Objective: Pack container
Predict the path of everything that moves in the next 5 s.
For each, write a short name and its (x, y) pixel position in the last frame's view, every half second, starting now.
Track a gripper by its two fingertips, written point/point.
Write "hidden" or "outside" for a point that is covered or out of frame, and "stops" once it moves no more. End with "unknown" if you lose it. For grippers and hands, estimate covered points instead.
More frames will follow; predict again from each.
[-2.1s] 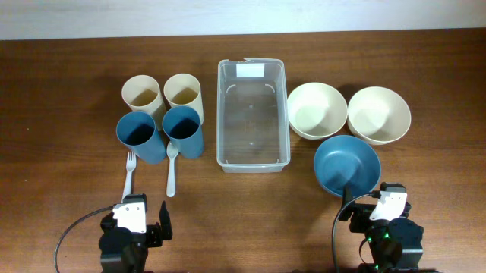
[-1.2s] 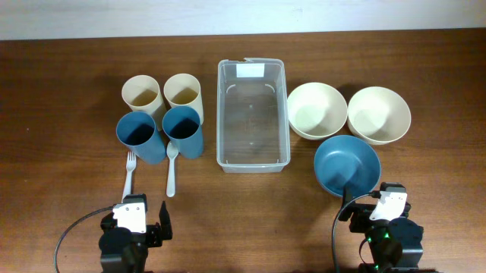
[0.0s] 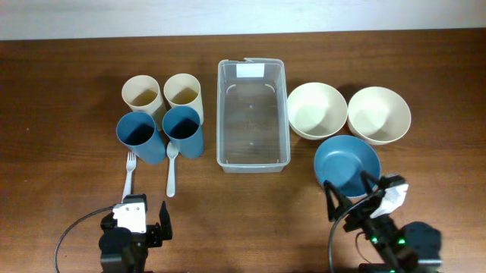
blue bowl: (347, 166) (347, 166) (347, 166) (347, 166) (345, 167) (341, 168) (350, 159) (283, 99) (251, 84) (248, 78) (248, 86)
robot's right gripper: (327, 180)/(360, 172) (360, 136)/(404, 142) (357, 148)/(394, 160) (348, 169)/(376, 182) (354, 177)/(365, 182) (361, 187)/(361, 187) (369, 169)/(370, 169) (302, 102)/(303, 102) (266, 93)/(267, 93) (269, 83)/(269, 83) (267, 89)/(271, 89)

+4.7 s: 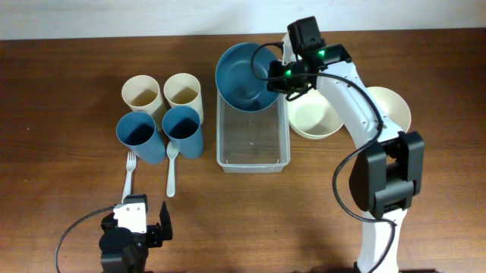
blue bowl: (249, 77) (247, 92) (246, 98) (246, 99) (246, 99) (246, 99) (246, 99) (246, 99) hidden (246, 99) (246, 99)
cream bowl: (379, 115) (379, 115) (379, 115) (379, 115) (379, 115) (378, 117) (379, 118) (369, 96) (294, 90) (244, 93) (243, 94)
robot's right gripper: (270, 84)/(270, 84) (263, 87)/(275, 89) (280, 82)/(294, 85) (379, 83)/(400, 95) (398, 117)/(419, 131) (390, 136)/(397, 141) (391, 143)/(391, 144) (413, 116)/(413, 116) (302, 91)/(302, 91) (264, 96)/(265, 96) (260, 90)/(273, 90)

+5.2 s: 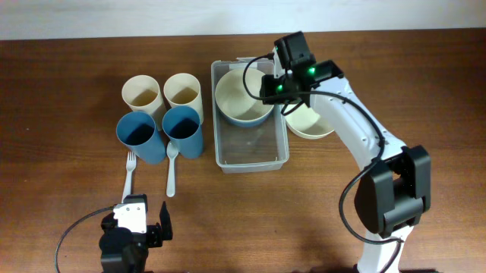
cream bowl: (314, 111) (314, 111) (314, 111) (316, 115) (320, 120) (305, 77) (245, 87) (242, 93) stops
robot's right gripper: (262, 92)/(275, 92) (328, 82)/(342, 86) (338, 111)/(353, 117) (337, 124)/(337, 124) (343, 130)/(343, 130) (324, 84)/(324, 84) (271, 85)/(271, 85) (260, 84)/(270, 84) (288, 77)/(290, 77) (261, 88)/(261, 88) (260, 106)/(260, 106)

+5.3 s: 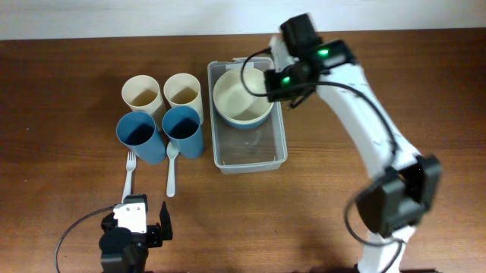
blue cup: (141, 136) (141, 136) (141, 136) (141, 136) (141, 136) (141, 136) (140, 136) (141, 137) (141, 133) (141, 121) (216, 111)
robot's left gripper: (125, 207)/(164, 204) (125, 207)/(164, 204) (116, 207)/(156, 202) (136, 177)/(177, 184) (104, 132)/(150, 128) (87, 125)/(126, 106) (100, 143)/(129, 126) (119, 142)/(122, 140) (128, 151)/(128, 151) (112, 125)/(112, 125) (199, 99)/(199, 99)
robot's right gripper: (271, 91)/(271, 90) (375, 78)/(406, 91) (378, 78)/(414, 94) stops

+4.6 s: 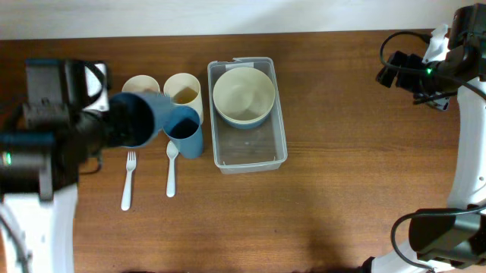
blue cup: (141, 119) (235, 109) (253, 129) (258, 130) stops
blue cup: (184, 131) (184, 131) (184, 131) (184, 131) (184, 131) (184, 131) (184, 131) (181, 127) (178, 122) (197, 114) (242, 105)
robot's left gripper: (123, 118)/(123, 118) (212, 102)/(212, 102) (241, 123)/(241, 123) (243, 123)/(247, 125) (239, 112)/(253, 120) (198, 81)/(225, 92) (153, 114)/(177, 114) (175, 142)/(176, 142) (168, 138)/(169, 138) (179, 111)/(180, 111) (235, 101)/(236, 102)

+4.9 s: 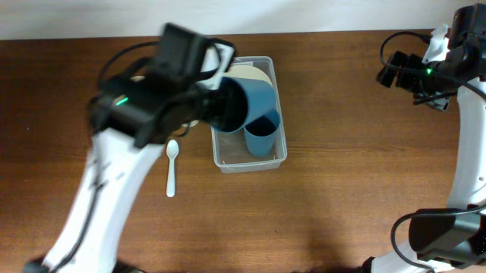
blue cup: (240, 103) (248, 112) (255, 122) (255, 125) (256, 124) (259, 123) stops
cream cup: (143, 103) (143, 103) (143, 103) (143, 103) (143, 103) (146, 106) (150, 108) (138, 97) (182, 99) (210, 112) (222, 123)
robot's left gripper: (225, 98)/(226, 98) (241, 106)/(242, 107) (231, 105)/(242, 111) (173, 77)/(199, 84) (110, 87)/(136, 86) (120, 106)/(139, 103) (135, 111)/(135, 111) (121, 101)/(122, 101) (159, 91)/(159, 91) (194, 108)/(194, 108) (206, 121)/(206, 121)

